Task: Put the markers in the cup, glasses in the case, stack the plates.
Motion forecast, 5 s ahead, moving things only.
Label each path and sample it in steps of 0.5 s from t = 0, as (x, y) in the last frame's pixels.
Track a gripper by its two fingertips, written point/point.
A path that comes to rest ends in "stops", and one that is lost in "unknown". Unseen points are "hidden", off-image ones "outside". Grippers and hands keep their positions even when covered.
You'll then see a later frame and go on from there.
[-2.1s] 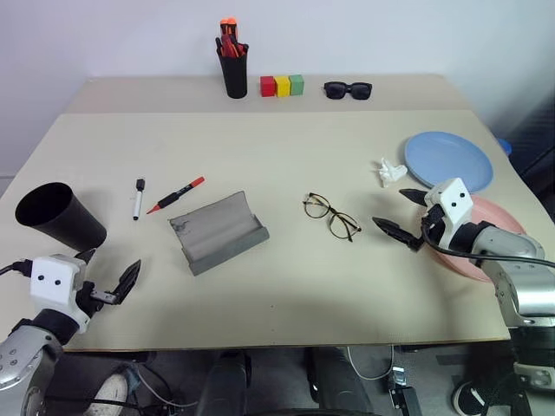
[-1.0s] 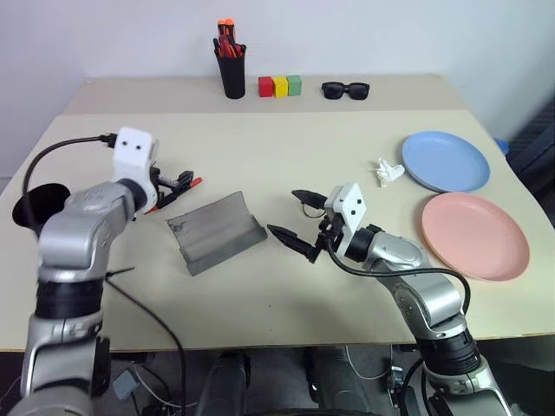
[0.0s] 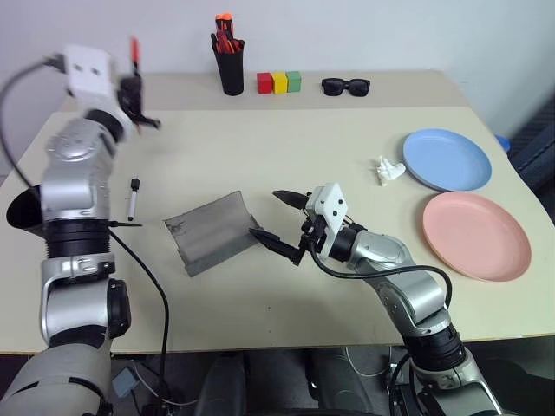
red and black marker: (136, 85) (19, 151) hidden (69, 218) stops
white marker with black cap: (139, 198) (139, 198) (139, 198) (139, 198) hidden (122, 135) (11, 133) (23, 165) hidden hidden (48, 228)
gray glasses case: (219, 232) (219, 232) (219, 232) (219, 232) (219, 232) (219, 232) (219, 232) (219, 232) (219, 231) (220, 225) (229, 218)
left gripper: (127, 78)/(139, 75) (2, 124)/(10, 122) (3, 165)/(43, 153) (108, 115)/(157, 112) (120, 140)/(145, 134) (120, 122)/(128, 120) (2, 110)/(6, 109) (10, 157)/(26, 151) (24, 163)/(61, 147) (145, 213)/(163, 212) (225, 231)/(232, 241)
right gripper: (248, 229)/(272, 192) (238, 229)/(259, 191) (238, 228)/(259, 190) (236, 226)/(258, 190) (237, 225)/(260, 189) (238, 225)/(261, 190) (229, 225)/(249, 185) (225, 229)/(243, 188) (234, 230)/(252, 189) (270, 241)/(287, 199) (296, 243)/(313, 204)

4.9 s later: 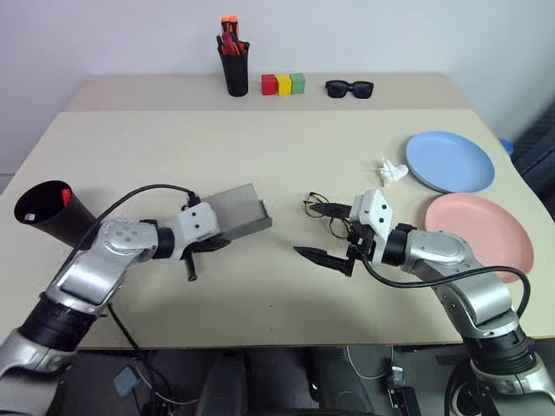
gray glasses case: (226, 218) (240, 215) (248, 212) (248, 212) (248, 212) (248, 212) (248, 212) (243, 229) (239, 245) stops
round thin-framed eyeglasses: (331, 217) (331, 217) (322, 216) (275, 211) (242, 208) (249, 219) (249, 219) (246, 224) hidden hidden hidden
blue plate: (447, 162) (447, 162) (447, 162) (447, 162) (447, 162) (447, 162) (447, 162) (447, 162) (447, 162) (447, 162) (468, 145)
left gripper: (225, 234)/(232, 242) (227, 219)/(236, 239) (216, 221)/(231, 246) (188, 232)/(208, 252) (163, 241)/(188, 257) (171, 204)/(192, 217) (234, 166)/(241, 169) (240, 193)/(247, 199) (239, 211)/(246, 219) (255, 201)/(261, 209) (265, 217)/(271, 224)
right gripper: (293, 247)/(309, 206) (309, 228)/(329, 194) (307, 217)/(328, 193) (266, 208)/(279, 194) (239, 200)/(244, 196) (240, 212)/(248, 177) (281, 244)/(289, 208) (302, 228)/(321, 202) (339, 202)/(357, 185) (402, 173)/(411, 167) (418, 175)/(426, 168)

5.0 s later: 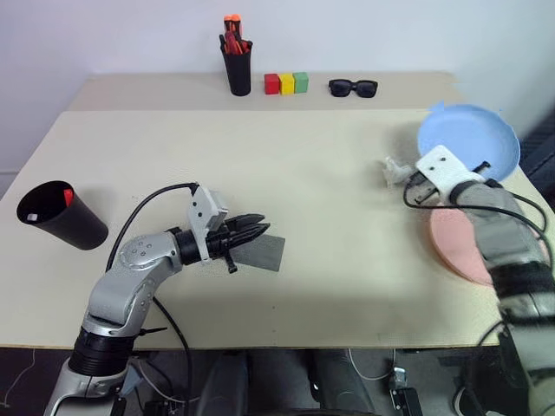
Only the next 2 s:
blue plate: (468, 145) (495, 230) (476, 235) (480, 237) (483, 239)
left gripper: (265, 217)/(271, 224) (306, 216)/(310, 225) (283, 218)/(288, 226) (262, 217)/(267, 225) (255, 217)/(260, 224)
right gripper: (418, 175)/(426, 168) (445, 237)/(468, 218) (378, 185)/(398, 170) (418, 189)/(427, 184) (473, 205)/(481, 199)

